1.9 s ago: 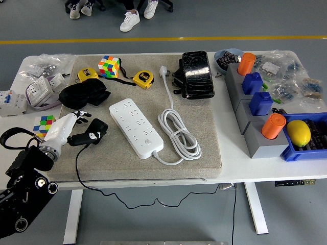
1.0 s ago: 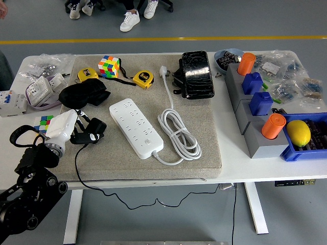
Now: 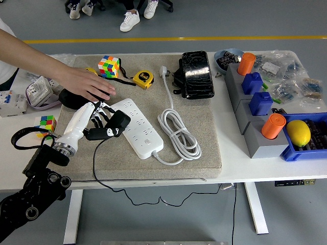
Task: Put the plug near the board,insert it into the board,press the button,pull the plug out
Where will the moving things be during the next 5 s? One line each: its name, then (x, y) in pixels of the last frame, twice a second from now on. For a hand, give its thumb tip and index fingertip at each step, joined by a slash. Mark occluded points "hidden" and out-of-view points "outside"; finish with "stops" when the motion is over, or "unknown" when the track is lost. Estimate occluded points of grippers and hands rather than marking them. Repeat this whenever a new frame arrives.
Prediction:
black power adapter: (118, 123) (122, 127) (120, 128) (119, 129) (119, 130) (119, 130) (119, 131) (119, 130) (120, 129) stops
black and white robot hand: (123, 130)/(115, 113) (128, 134)/(121, 116) (125, 135)/(118, 118) (125, 137)/(117, 119) (126, 137)/(120, 117) (126, 131)/(119, 106) (128, 136)/(120, 108) (131, 147)/(122, 118) (135, 150)/(125, 119) (140, 148)/(133, 119) (145, 143)/(139, 117)
human hand: (98, 101)/(109, 99) (94, 110)/(112, 108) (95, 111)/(112, 108) (96, 112)/(113, 109) (96, 112)/(113, 109) (99, 114)/(113, 110) (100, 115)/(114, 110) (102, 115)/(115, 110) stops

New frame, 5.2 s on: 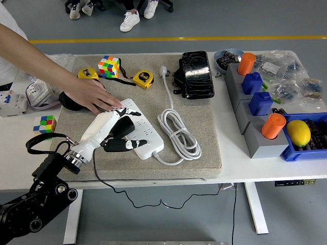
black and white robot hand: (147, 141)/(141, 114) (159, 142)/(154, 116) (152, 166)/(158, 138) (147, 172)/(156, 143) (143, 172)/(152, 143) (143, 172)/(152, 143) (144, 172)/(152, 143) (144, 171)/(152, 143) (142, 170)/(151, 143) (146, 157)/(152, 130) (148, 127)/(148, 108)

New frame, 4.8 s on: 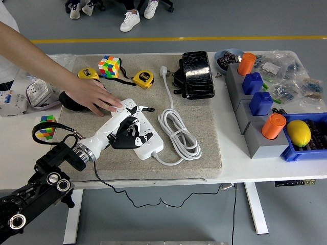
black and white robot hand: (152, 134)/(154, 110) (141, 118)/(139, 105) (137, 111)/(133, 103) (147, 127)/(147, 111) (144, 156)/(150, 130) (140, 173)/(148, 141) (142, 173)/(150, 142) (142, 173)/(151, 143) (149, 165)/(156, 135) (137, 121)/(134, 105) (134, 119)/(124, 97)

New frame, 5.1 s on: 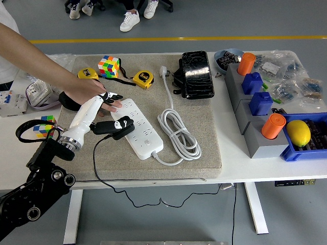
black power adapter: (121, 128) (121, 128) (121, 128) (121, 127) (119, 122) (109, 120) (99, 126) (99, 128) (98, 131) stops
black and white robot hand: (133, 121)/(123, 97) (133, 132)/(122, 110) (132, 136)/(122, 115) (132, 134)/(125, 115) (129, 129)/(122, 110) (119, 126)/(111, 107) (110, 132)/(101, 114) (108, 126)/(98, 109) (103, 110)/(91, 96) (86, 99)/(76, 94) (74, 96)/(65, 94)
human hand: (103, 115)/(117, 110) (103, 115)/(117, 110) (102, 115)/(117, 110) (101, 114)/(117, 110) (97, 112)/(116, 110) (94, 108)/(116, 110) (76, 92)/(93, 93) (49, 72)/(57, 67) outside outside outside

